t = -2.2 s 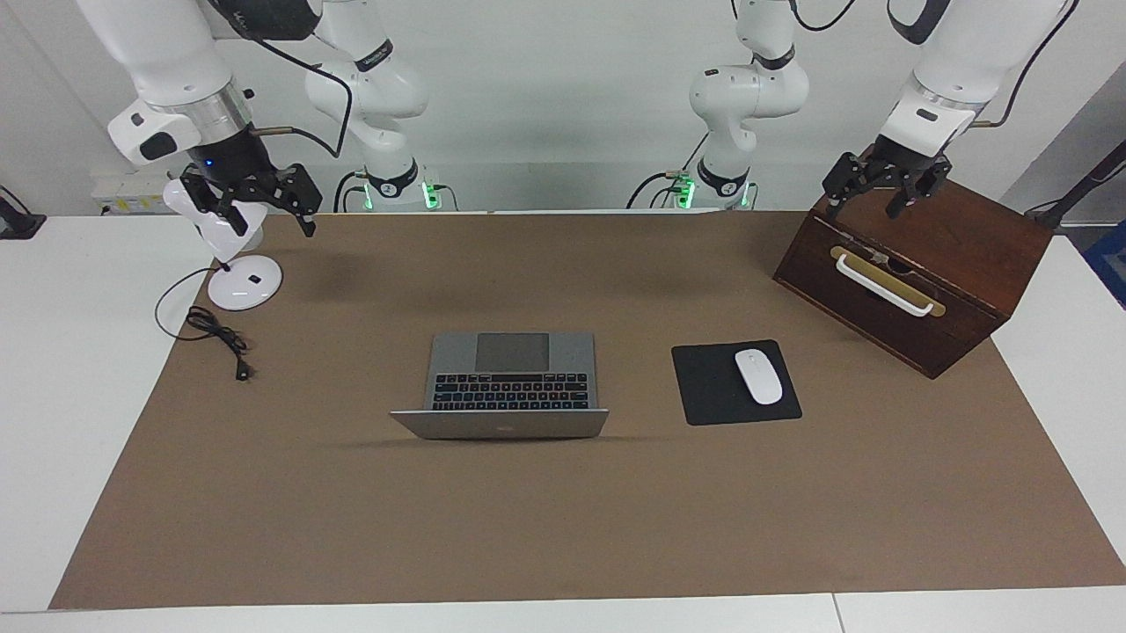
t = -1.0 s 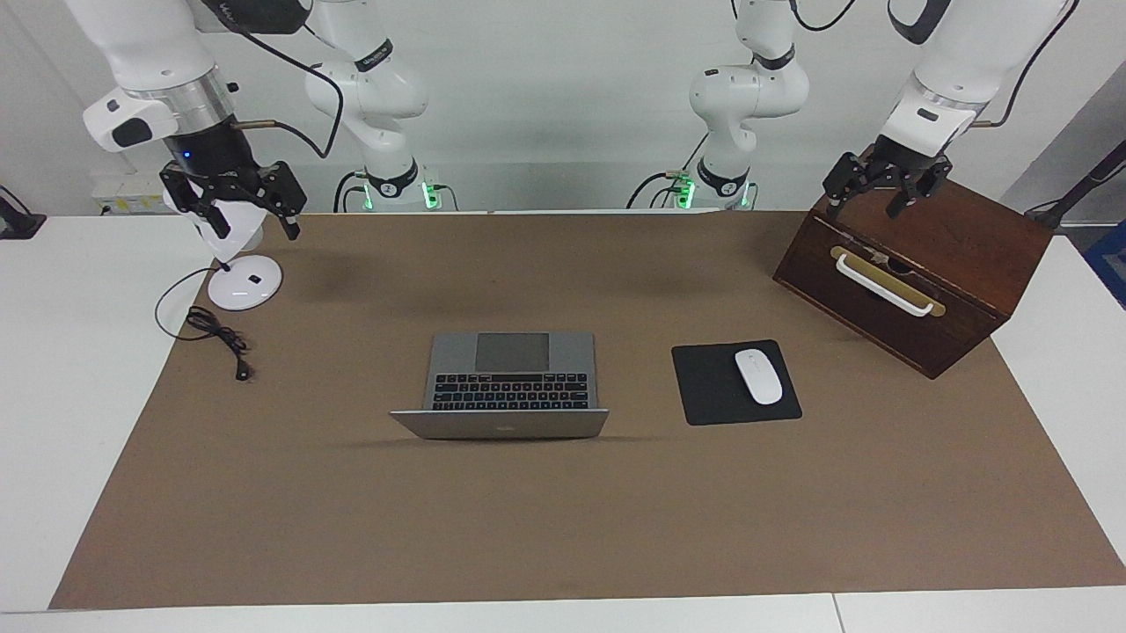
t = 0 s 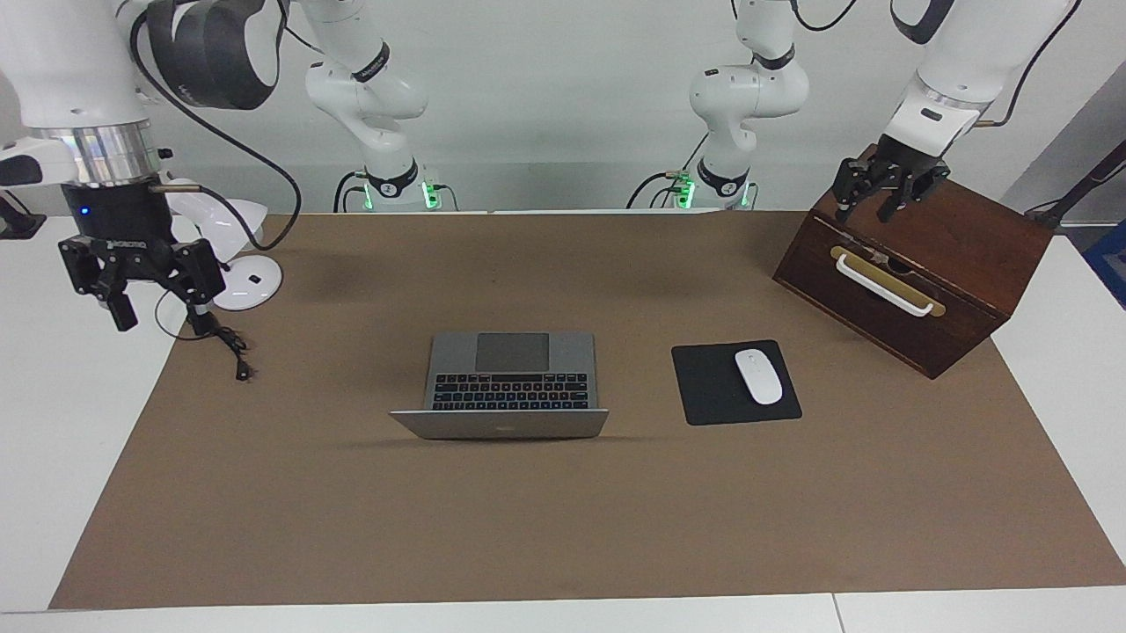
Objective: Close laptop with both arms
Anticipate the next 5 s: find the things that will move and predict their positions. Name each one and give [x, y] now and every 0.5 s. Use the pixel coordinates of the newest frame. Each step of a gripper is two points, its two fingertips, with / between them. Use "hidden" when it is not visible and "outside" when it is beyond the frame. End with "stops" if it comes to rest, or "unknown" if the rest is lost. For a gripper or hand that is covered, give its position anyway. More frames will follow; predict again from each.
robot's left gripper: [844, 217]/[883, 216] [867, 223]/[868, 223] [849, 240]/[849, 240] [785, 265]/[786, 265] [744, 279]/[745, 279] [703, 290]/[704, 290] [647, 310]/[648, 310] [621, 328]/[622, 328] [597, 335]/[598, 336] [584, 336]/[584, 336] [574, 340]/[574, 340]
robot's right gripper: [129, 328]/[201, 333] [215, 422]/[242, 421] [326, 469]/[327, 469] [432, 454]/[433, 454] [496, 463]/[497, 463] [519, 477]/[520, 477] [509, 477]/[509, 477] [502, 472]/[503, 472] [503, 475]/[504, 475] [505, 464]/[506, 464] [511, 455]/[512, 455]

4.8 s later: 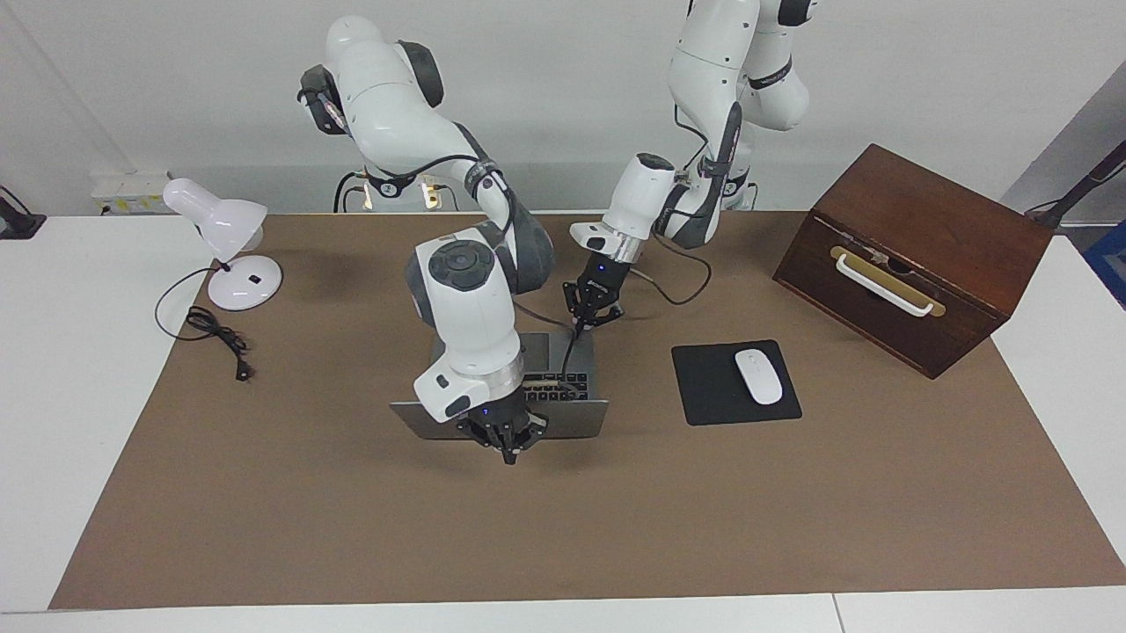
robot's right gripper: [509, 460]/[510, 460] [514, 452]/[515, 452] [509, 431]/[509, 431] [509, 418]/[509, 418] [491, 392]/[491, 392] [480, 382]/[481, 383] [479, 380]/[480, 381] [482, 385]/[483, 386] stops

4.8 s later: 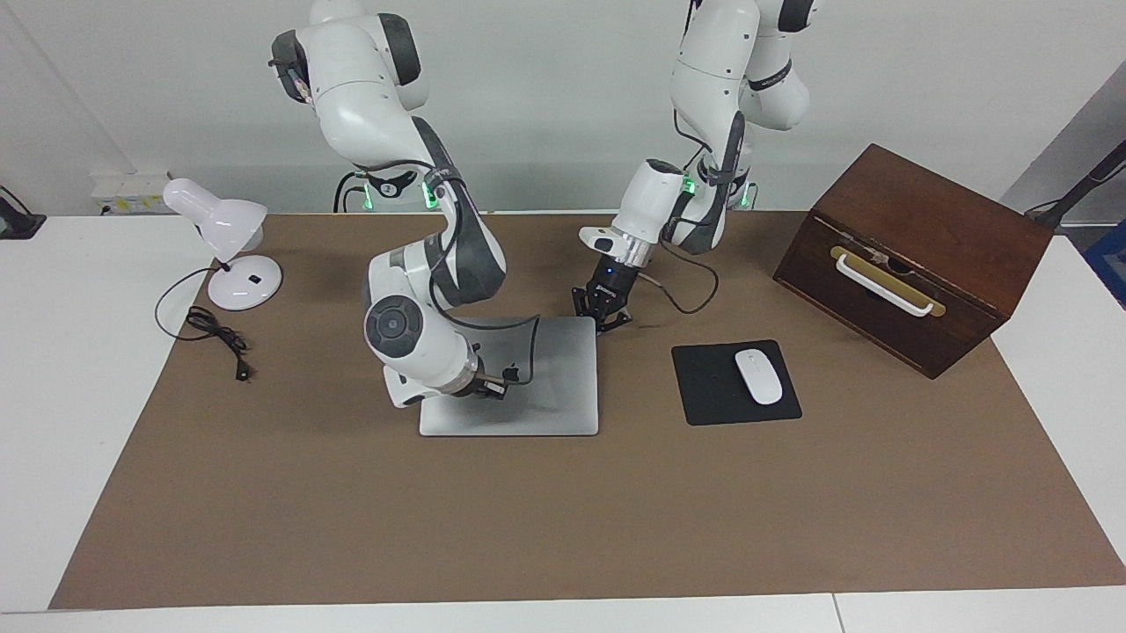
robot's left gripper: [584, 346]/[584, 346] [584, 346]/[584, 346] [584, 346]/[585, 346] [584, 346]/[585, 346] [597, 348]/[597, 348] [621, 328]/[621, 328] [655, 309]/[658, 310] [706, 287]/[740, 297] [770, 268]/[824, 276] [837, 241]/[892, 243] [875, 210]/[932, 210]
robot's right gripper: [485, 393]/[485, 393] [484, 392]/[485, 392] [489, 396]/[489, 397] [479, 407]/[479, 407] [443, 417]/[443, 418] [393, 417]/[394, 417] [332, 373]/[332, 373] [271, 342]/[313, 342] [182, 294]/[257, 294] [176, 256]/[252, 256] [193, 236]/[267, 235]

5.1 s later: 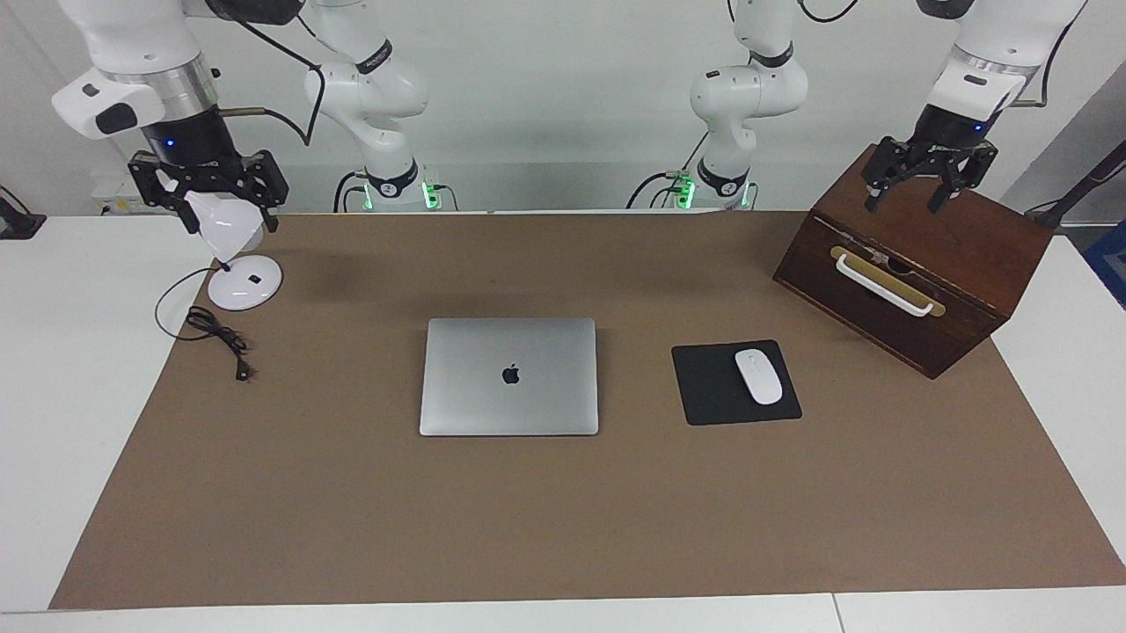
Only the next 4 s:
robot's left gripper: [876, 207]/[933, 207] [862, 215]/[920, 216] [847, 227]/[905, 229] [846, 227]/[904, 229] [848, 229]/[904, 229] [843, 229]/[900, 229] stops
robot's right gripper: [196, 230]/[270, 230] [197, 221]/[269, 221] [205, 214]/[275, 214] [209, 202]/[279, 202] stops

